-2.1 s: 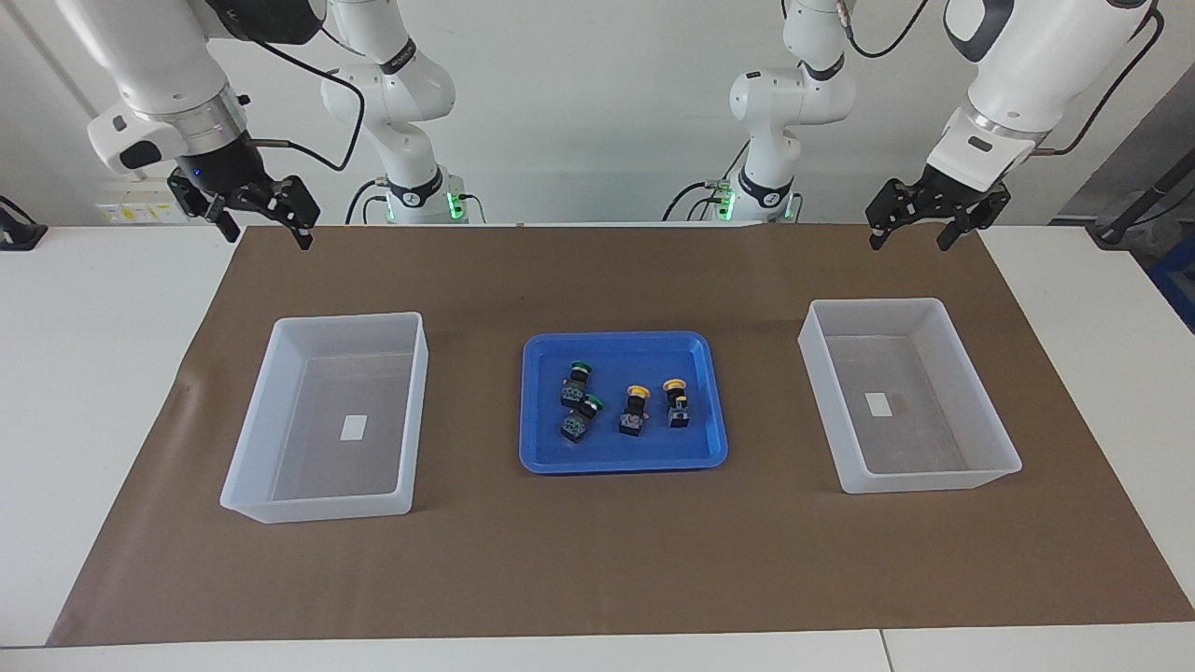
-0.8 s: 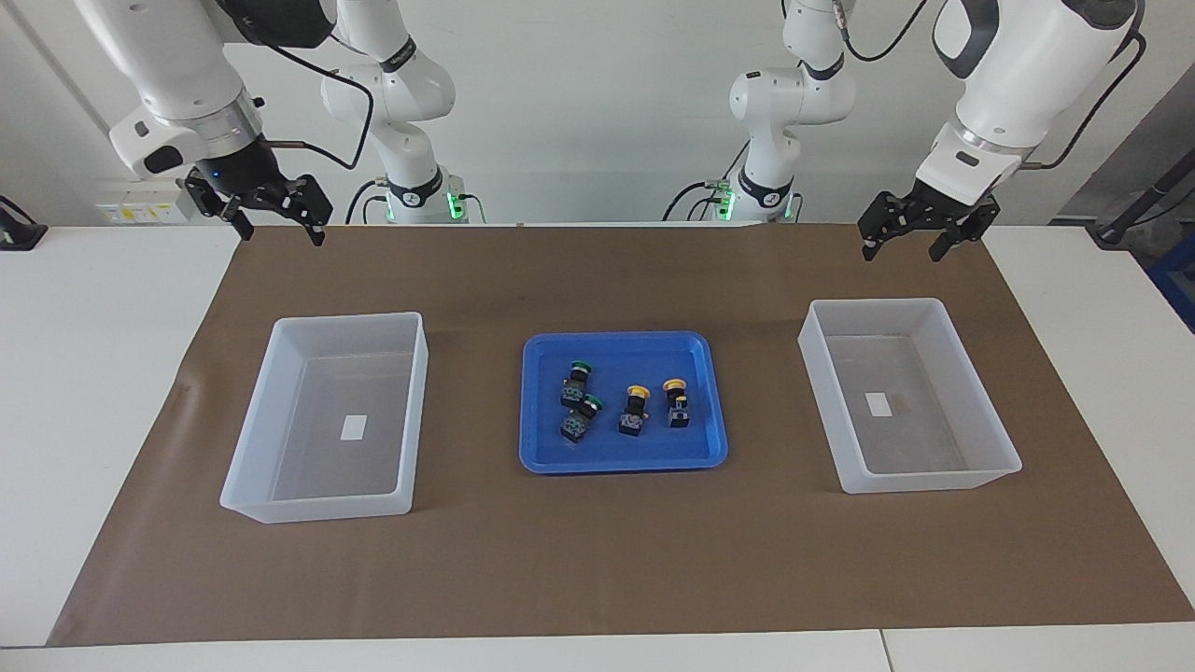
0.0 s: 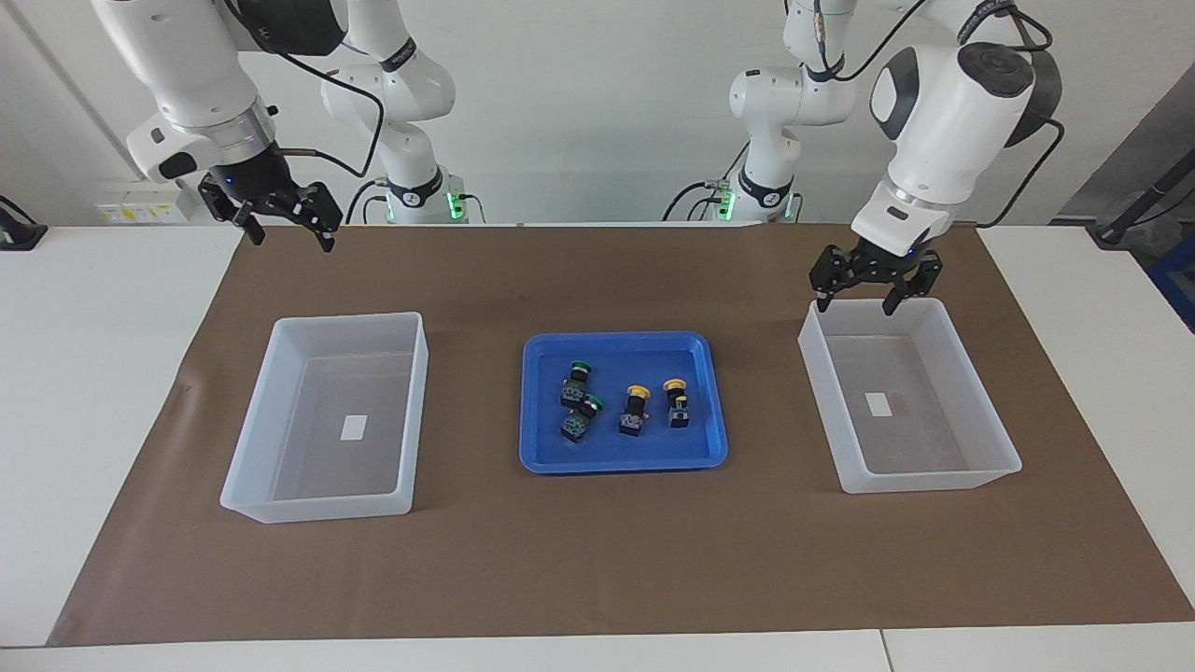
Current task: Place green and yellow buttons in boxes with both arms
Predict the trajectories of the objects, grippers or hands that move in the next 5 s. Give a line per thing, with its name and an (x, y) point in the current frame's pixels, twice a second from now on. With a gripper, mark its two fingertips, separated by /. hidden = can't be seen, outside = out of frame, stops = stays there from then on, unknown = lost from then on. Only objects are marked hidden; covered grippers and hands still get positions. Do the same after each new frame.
green button: (579, 418) (579, 418) (579, 418) (579, 418) (579, 418) (579, 418) (579, 418) (578, 418) (572, 414) (513, 396) (373, 406)
yellow button: (676, 403) (676, 403) (676, 403) (676, 403) (676, 403) (676, 403) (695, 405) (769, 413) (874, 421) (933, 420) (930, 430)
robot's left gripper: (825, 309)/(885, 311) (751, 347)/(808, 349) (718, 361)/(773, 364) (683, 385)/(734, 387) (658, 401)/(707, 403) (665, 410)/(684, 410) (674, 413)/(691, 413) (759, 414)/(777, 411) (873, 426)/(889, 421) (942, 422)/(960, 418) (927, 435)/(947, 433)
robot's right gripper: (262, 240)/(327, 247) (317, 271)/(380, 280) (395, 342)/(452, 353) (466, 383)/(514, 398) (522, 406)/(565, 427) (545, 407)/(587, 429) (551, 412)/(593, 434) (561, 417)/(591, 432) (565, 420)/(583, 429) (506, 384)/(527, 392) (355, 401)/(379, 402)

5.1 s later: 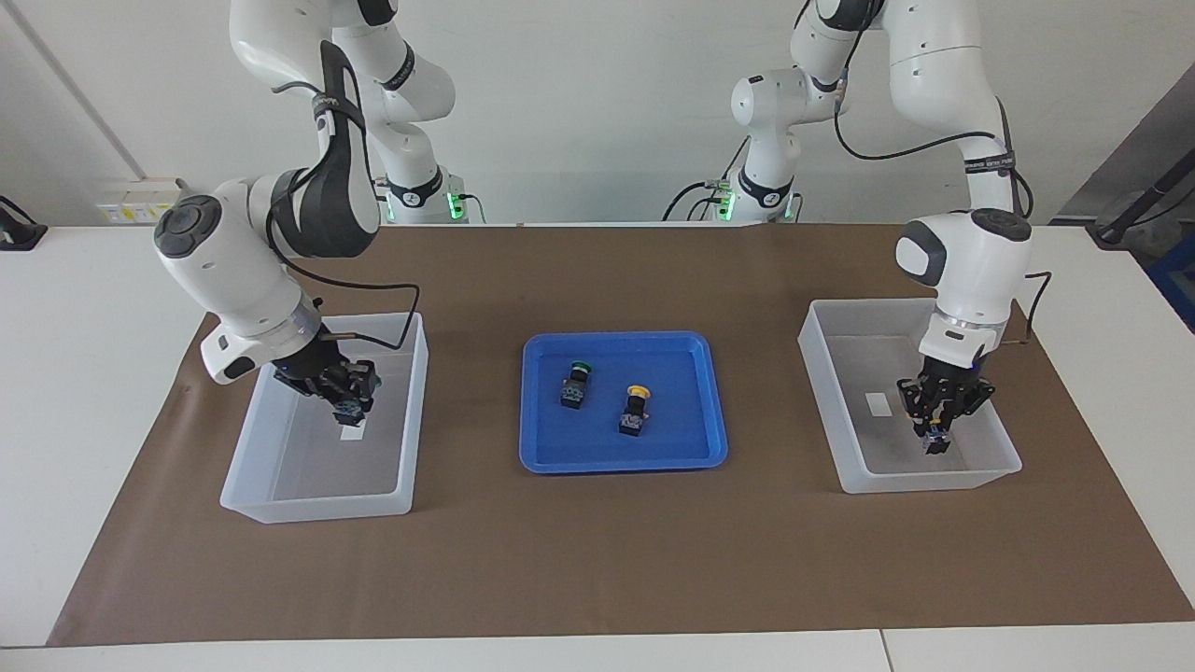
yellow button: (635, 409) (635, 409) (635, 409) (635, 409) (635, 409) (635, 409) (635, 409) (635, 409) (637, 410) (670, 413) (760, 400)
robot's left gripper: (924, 435)/(943, 434) (916, 437)/(952, 436) (917, 414)/(976, 413) (835, 374)/(895, 378) (733, 364)/(791, 375) (673, 382)/(728, 393) (625, 404)/(676, 415) (618, 408)/(668, 419) (623, 411)/(659, 419) (652, 423)/(676, 427) (746, 400)/(773, 402)
robot's right gripper: (343, 405)/(367, 406) (325, 420)/(348, 419) (314, 417)/(356, 415) (327, 387)/(384, 390) (459, 354)/(508, 369) (513, 365)/(556, 384) (539, 371)/(580, 391) (552, 373)/(586, 398) (556, 381)/(587, 405) (565, 387)/(582, 400) (551, 373)/(565, 385)

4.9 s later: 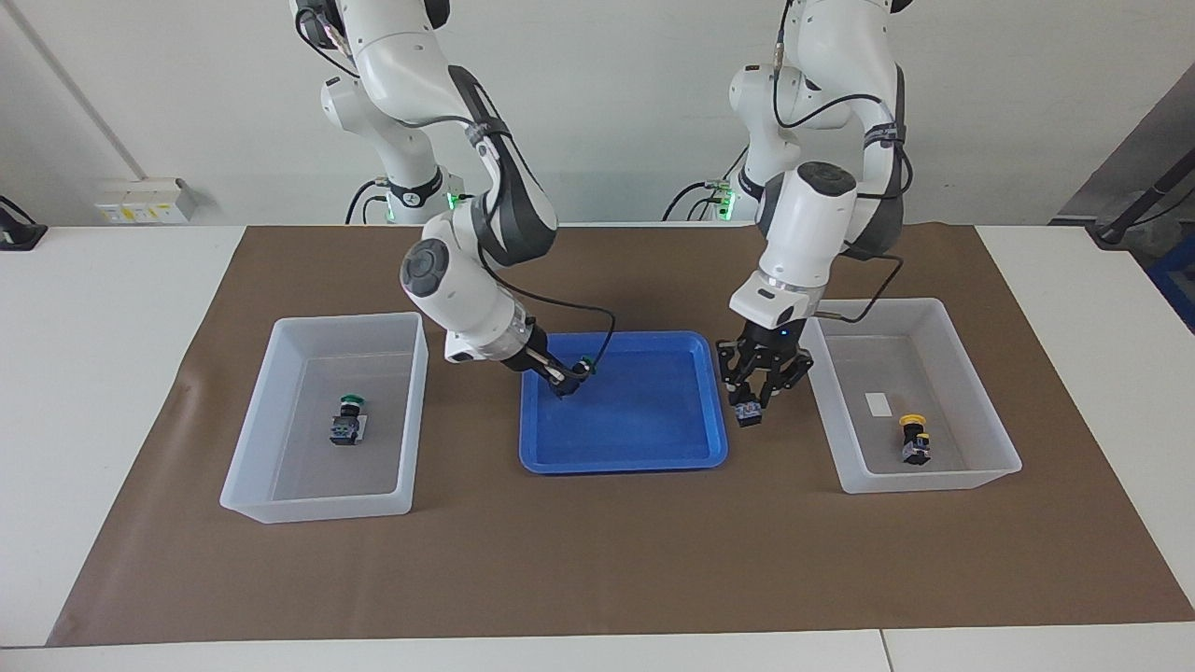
green button: (573, 377) (471, 364) (360, 393) (323, 420) stops
yellow button: (745, 401) (841, 396) (906, 402) (910, 414) (891, 417) (878, 417) stops
robot's left gripper: (732, 404)/(758, 407) (832, 396)/(858, 396) (906, 396)/(934, 397) (900, 413)/(927, 417) (881, 420)/(907, 424) (871, 419)/(899, 423) (866, 395)/(919, 406) (859, 341)/(916, 353) (789, 319)/(852, 327) (843, 301)/(907, 304) (855, 275)/(918, 277)
robot's right gripper: (559, 377)/(573, 389) (455, 364)/(471, 374) (321, 405)/(344, 408) (308, 425)/(334, 425) (287, 411)/(343, 411) (256, 346)/(321, 350) (203, 251)/(270, 259) (205, 238)/(270, 247) (218, 239)/(284, 247) (226, 240)/(294, 248) (210, 241)/(277, 249)

